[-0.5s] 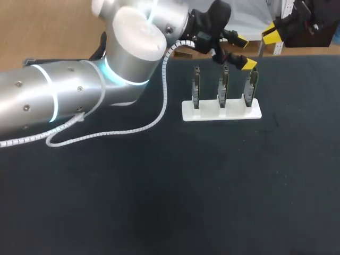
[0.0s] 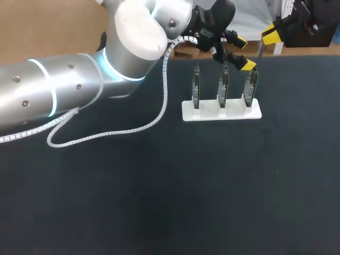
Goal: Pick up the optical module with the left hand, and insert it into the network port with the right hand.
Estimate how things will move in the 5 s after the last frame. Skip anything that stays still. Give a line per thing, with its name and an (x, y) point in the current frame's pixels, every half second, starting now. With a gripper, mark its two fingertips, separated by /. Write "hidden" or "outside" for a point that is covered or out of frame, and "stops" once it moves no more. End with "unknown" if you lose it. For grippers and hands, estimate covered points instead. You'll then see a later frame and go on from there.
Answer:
small metal optical module: (262, 47) (262, 47) (262, 47) (262, 49) (259, 56) (258, 58) (257, 60) (256, 60) (256, 61) (255, 63) (254, 70)
robot's right gripper: (263, 40)/(262, 37) (263, 40)/(262, 37) (263, 40)/(262, 37) (263, 42)/(262, 39) (261, 50)/(259, 47) (260, 52)/(258, 50) (259, 54)/(258, 51) (259, 54)/(257, 51) (257, 55)/(256, 52) (257, 57)/(256, 54) (258, 60)/(256, 56)

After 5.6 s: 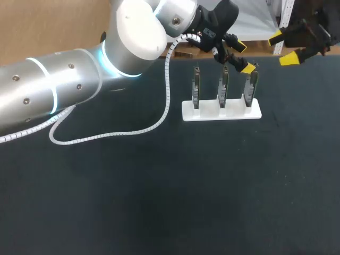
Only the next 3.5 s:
robot's right gripper: (279, 61)/(268, 43) (275, 53)/(269, 43) (262, 54)/(262, 54) (258, 57)/(258, 57) (256, 59)/(256, 58) (254, 61)/(254, 61) (254, 63)/(254, 63) (253, 65)/(253, 65)

